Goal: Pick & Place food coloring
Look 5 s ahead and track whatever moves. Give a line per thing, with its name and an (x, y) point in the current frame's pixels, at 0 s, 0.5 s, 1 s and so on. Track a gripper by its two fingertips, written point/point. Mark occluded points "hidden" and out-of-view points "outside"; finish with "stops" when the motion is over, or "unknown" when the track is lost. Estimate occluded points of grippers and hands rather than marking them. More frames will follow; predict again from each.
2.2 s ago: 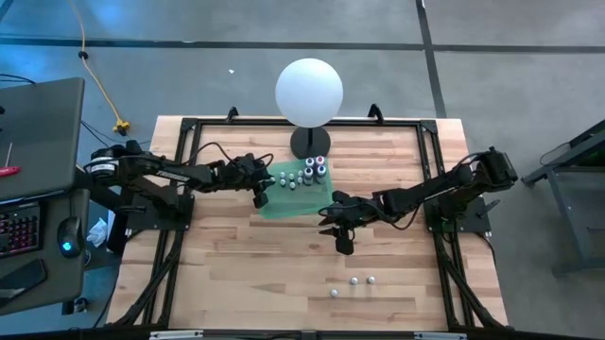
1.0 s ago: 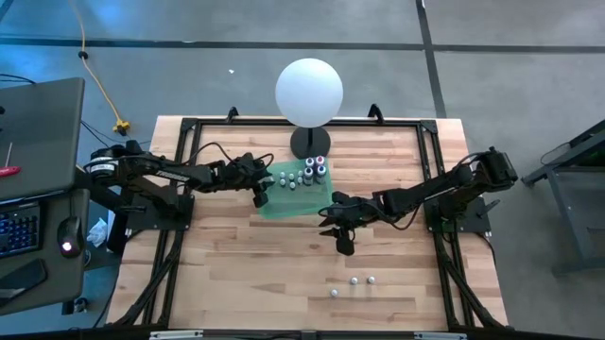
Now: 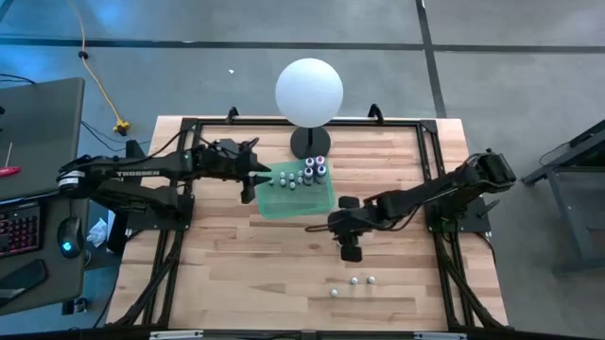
robot's left gripper: (271, 171)/(272, 178) (268, 176)/(269, 184) (268, 176)/(269, 183) (268, 176)/(269, 183) (267, 169)/(268, 176) (259, 161)/(262, 168) (257, 163)/(259, 169) (257, 163)/(259, 169) (257, 163)/(259, 170) (258, 167)/(261, 174) (255, 171)/(258, 178)
robot's right gripper: (333, 239)/(332, 232) (335, 246)/(335, 239) (336, 248)/(336, 245) (310, 234)/(310, 231) (286, 190)/(287, 188) (277, 193)/(277, 191) (274, 190)/(275, 188) (275, 188)/(276, 184) (274, 190)/(275, 183) (309, 218)/(310, 210) (348, 264)/(348, 256)

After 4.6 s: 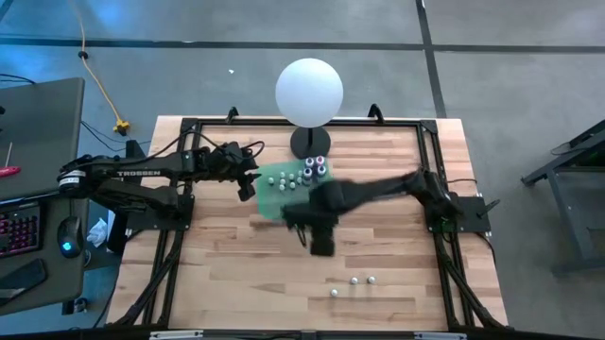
robot's right gripper: (320, 231)/(321, 223) (357, 266)/(358, 257) (367, 281)/(368, 274) (375, 281)/(377, 274) (378, 285)/(377, 277) (379, 284)/(376, 276) (376, 280)/(374, 275) (374, 273)/(374, 267) (393, 228)/(392, 223) (396, 215)/(394, 211) (395, 213)/(392, 208)

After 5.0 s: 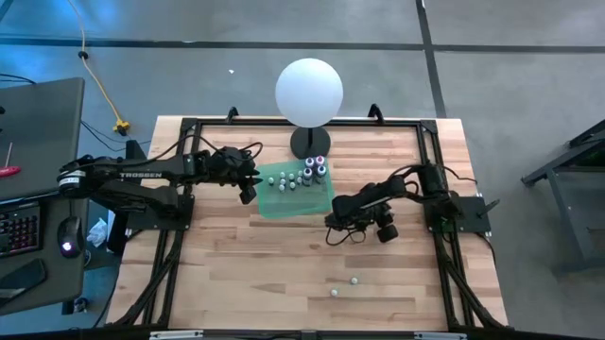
robot's right gripper: (395, 213)/(392, 208) (396, 216)/(394, 210) (373, 213)/(373, 206) (381, 239)/(379, 232) (385, 224)/(381, 219) (373, 228)/(369, 222) (372, 232)/(373, 225) (363, 228)/(368, 223) (365, 228)/(369, 223) (362, 225)/(365, 219) (364, 228)/(366, 224)

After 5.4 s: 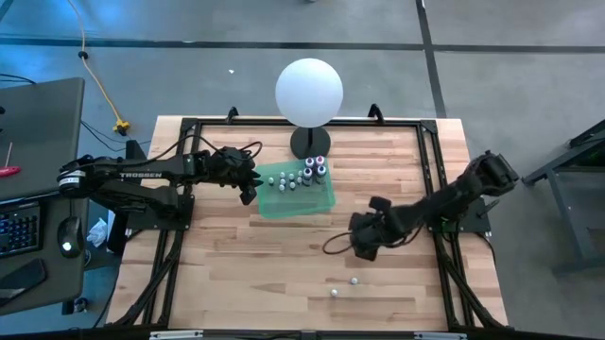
robot's left gripper: (260, 176)/(263, 182) (262, 180)/(263, 187) (287, 192)/(286, 200) (301, 198)/(300, 206) (306, 204)/(304, 212) (305, 204)/(303, 212) (304, 205)/(301, 213) (305, 206)/(303, 214) (305, 206)/(303, 214) (304, 207)/(303, 212) (304, 202)/(303, 208)
robot's right gripper: (362, 229)/(363, 225) (320, 200)/(323, 197) (310, 209)/(312, 207) (307, 210)/(309, 208) (305, 209)/(307, 207) (305, 211)/(307, 209) (304, 211)/(306, 209) (305, 212)/(306, 209) (304, 210)/(305, 208) (303, 206)/(305, 202) (302, 206)/(305, 200)

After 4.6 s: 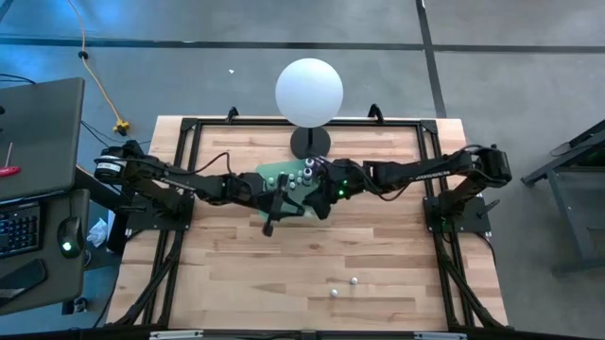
small white-capped food coloring bottle: (307, 212) hidden (308, 191) (309, 186) (310, 185) (310, 184) (311, 184) (316, 183) (321, 182) hidden hidden
robot's left gripper: (303, 208)/(302, 214) (304, 201)/(303, 206) (306, 188)/(306, 194) (306, 184)/(306, 190) (306, 181)/(306, 187) (306, 181)/(306, 187) (305, 182)/(306, 188) (302, 178)/(304, 189) (269, 163)/(272, 175) (264, 169)/(267, 180) (265, 169)/(267, 180)
robot's right gripper: (302, 203)/(304, 199) (303, 205)/(305, 198) (311, 183)/(314, 175) (308, 189)/(310, 182) (308, 188)/(309, 182) (308, 187)/(309, 184) (309, 187)/(310, 184) (315, 185)/(316, 182) (317, 189)/(318, 187) (321, 192)/(322, 189) (324, 192)/(326, 188)

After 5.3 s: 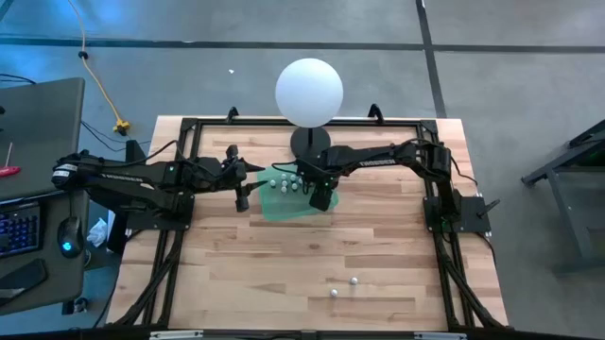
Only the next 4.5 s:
robot's left gripper: (265, 169)/(267, 180) (265, 169)/(267, 180) (266, 169)/(268, 180) (270, 176)/(271, 187) (276, 175)/(278, 186) (276, 174)/(278, 185) (276, 174)/(278, 185) (269, 168)/(271, 180) (263, 169)/(265, 180) (263, 169)/(265, 181)
robot's right gripper: (322, 192)/(325, 186) (326, 198)/(329, 190) (340, 246)/(340, 238) (349, 288)/(347, 279) (359, 285)/(358, 276) (362, 285)/(362, 280) (348, 276)/(348, 271) (316, 221)/(316, 217) (325, 196)/(325, 193) (328, 199)/(328, 195)

